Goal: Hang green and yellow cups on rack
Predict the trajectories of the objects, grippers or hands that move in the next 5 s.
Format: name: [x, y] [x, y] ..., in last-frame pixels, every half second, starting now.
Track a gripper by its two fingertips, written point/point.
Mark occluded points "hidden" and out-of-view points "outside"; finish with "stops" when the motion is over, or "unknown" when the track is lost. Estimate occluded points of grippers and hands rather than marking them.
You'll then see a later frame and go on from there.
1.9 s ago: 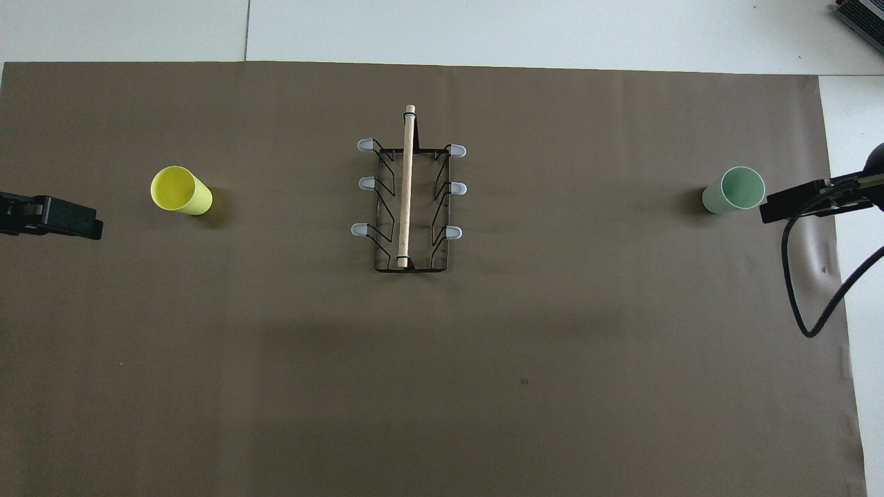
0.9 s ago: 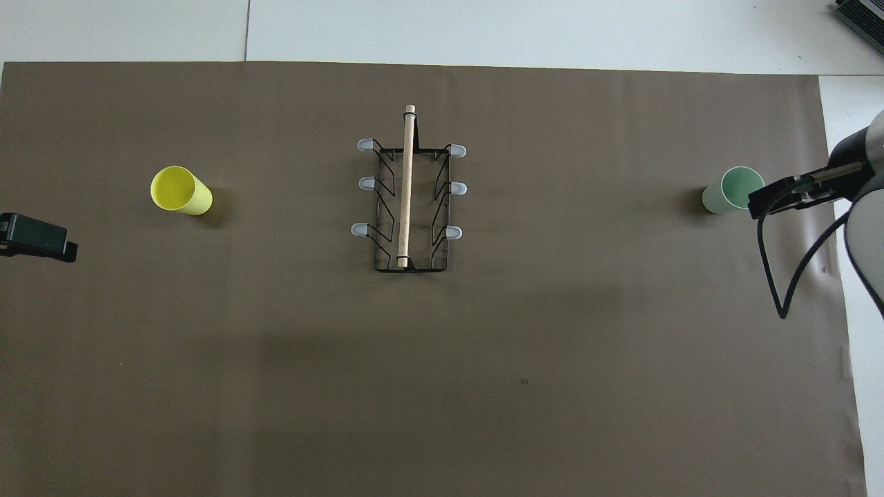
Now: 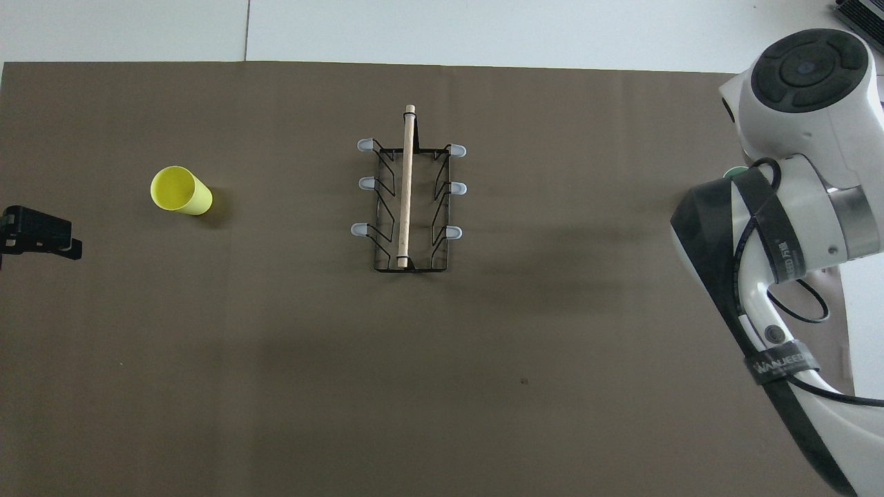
green cup: [733, 191] [733, 191] [733, 191] [733, 191] [733, 191] [733, 191] [734, 190] [736, 189] [749, 191] stops
robot's left gripper: [72, 251]/outside [57, 206]/outside [75, 178]/[42, 221] [103, 179]/[103, 231] [104, 197]/[125, 243] [122, 206]/[147, 247] [147, 202]/[175, 241] [159, 191]/[190, 227] [157, 189]/[190, 224] [158, 188]/[191, 223] [154, 181]/[188, 216]
robot's right gripper: [799, 149]/[774, 211] [724, 145]/[739, 202] [672, 170]/[688, 219] [706, 172]/[718, 221] [674, 176]/[687, 223] [687, 175]/[700, 220] [700, 176]/[715, 219] [714, 175]/[733, 217] [734, 172]/[754, 211] [738, 177]/[752, 203] [739, 175]/[750, 203]

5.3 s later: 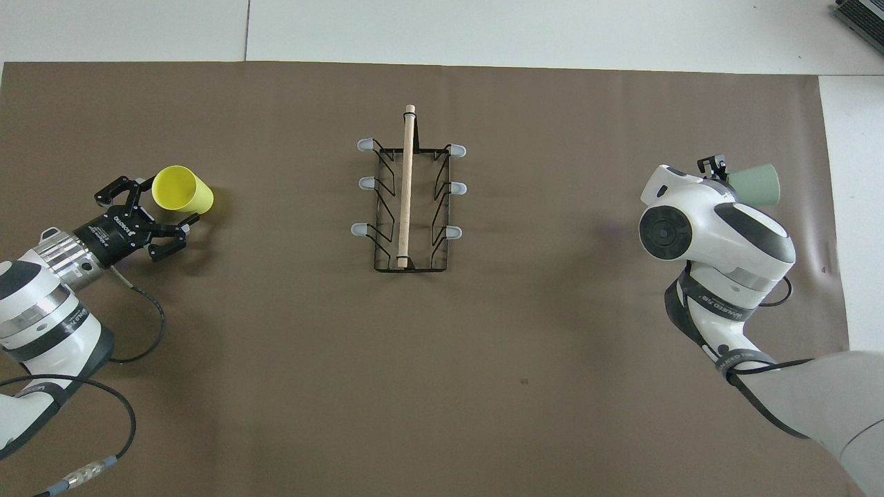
yellow cup: [181, 191] [181, 191] [182, 191] [181, 186] [178, 181] [155, 160] [189, 142] [206, 137] [203, 154] [189, 158] [175, 162]
green cup: [751, 186] hidden [598, 210] [546, 187] [479, 157] [445, 199] [452, 216] [448, 232] stops
robot's left gripper: [160, 177]/[195, 213] [165, 178]/[200, 213] [177, 176]/[211, 211] [188, 177]/[213, 203] [180, 160]/[203, 190] [157, 133]/[170, 170] [179, 110]/[183, 147] [204, 102]/[204, 138] [204, 121]/[188, 152] [195, 130]/[168, 155] [178, 131]/[144, 155]
robot's right gripper: [728, 172]/[736, 203] [683, 184]/[681, 216] [606, 193]/[593, 225] [536, 155]/[512, 186] [478, 122]/[445, 147] [449, 172]/[414, 193] [464, 187]/[431, 207] [455, 203]/[422, 222] [458, 209]/[426, 228] [467, 209]/[428, 231] [466, 212]/[419, 241]

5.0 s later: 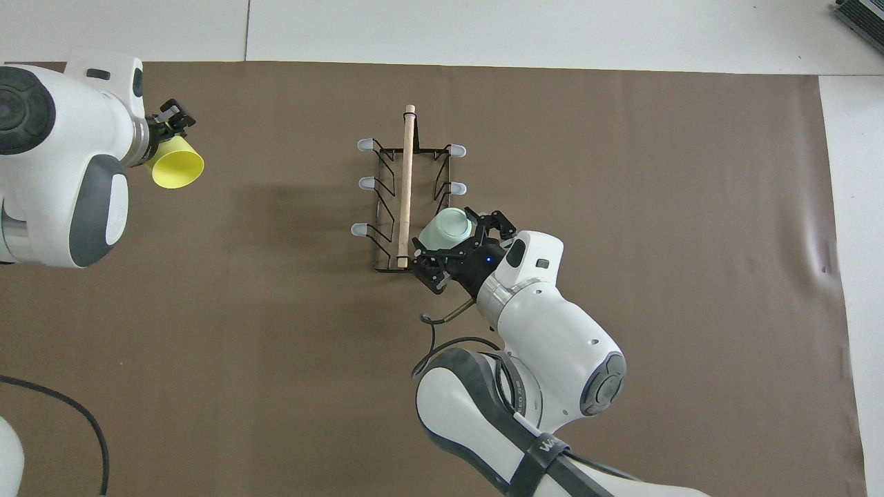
yellow cup: [175, 162] hidden [202, 171] [257, 182] [298, 194] [316, 204] [332, 214] [341, 221] [347, 225] [358, 229] [369, 232]
robot's left gripper: [178, 131]/[144, 155] [188, 150]/[148, 172] [200, 168]/[159, 192] [271, 169]/[241, 202] [310, 177]/[282, 209] [323, 184]/[296, 217] [337, 193]/[310, 225] [345, 201]/[317, 232] [350, 203]/[324, 235] [364, 202]/[328, 247] [351, 174]/[314, 224]
robot's right gripper: [466, 212]/[419, 241] [466, 205]/[421, 233] [524, 167]/[487, 210] [593, 142]/[565, 195] [655, 155]/[643, 213] [682, 164]/[678, 224] [734, 171]/[733, 234] [754, 167]/[742, 234] [754, 169]/[727, 233] [743, 184]/[688, 224] [794, 187]/[731, 214]

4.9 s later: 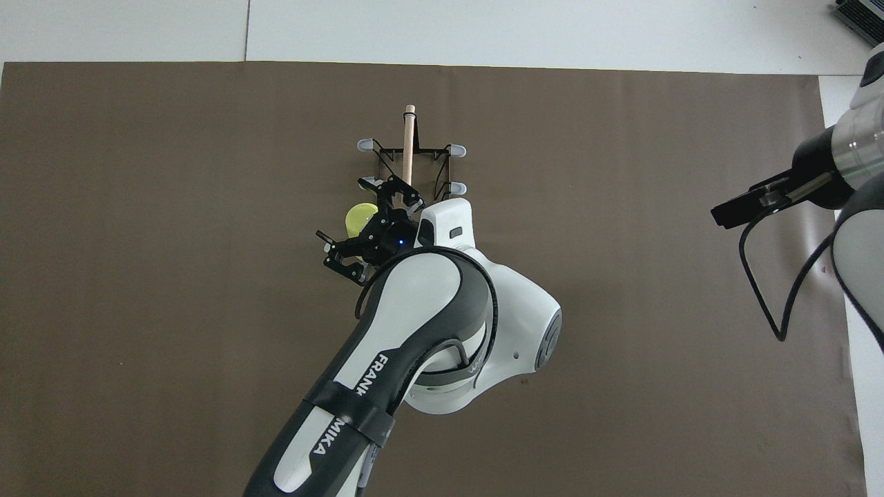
robot's left gripper: [358, 182]/[321, 231] [275, 129]/[234, 183] [208, 96]/[167, 147] [122, 88]/[77, 136] [40, 111]/outside [71, 160]/[2, 192] [100, 234]/[21, 241] [101, 250]/[22, 246] [82, 246]/outside [87, 245]/[5, 244] [89, 246]/[7, 245]
robot's right gripper: [784, 187]/[721, 215] [820, 185]/[749, 202] [815, 185]/[741, 200] [822, 198]/[749, 203] [830, 197]/[757, 200] [826, 199]/[754, 202] [825, 199]/[753, 202] [836, 206]/[761, 210] [817, 194]/[745, 199] [818, 223]/[746, 227] [821, 218]/[752, 222]

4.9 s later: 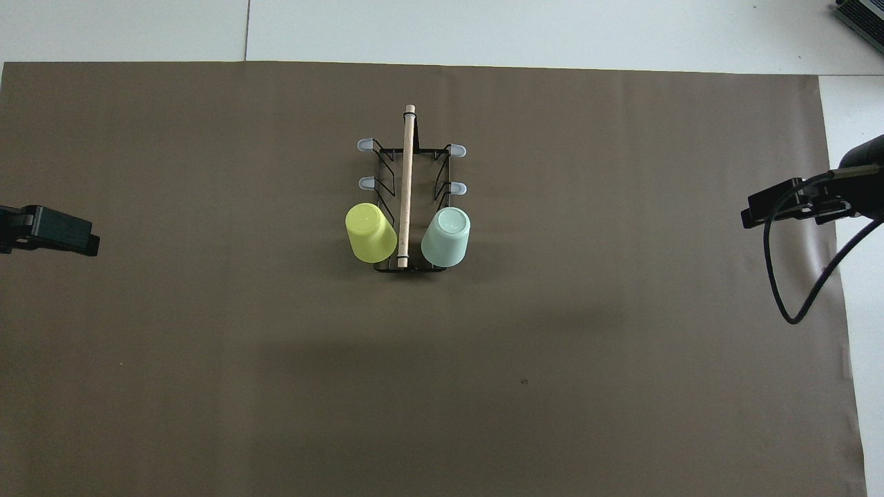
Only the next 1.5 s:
robot's right gripper: [818, 216]/[749, 220] [820, 231]/[751, 235] stops

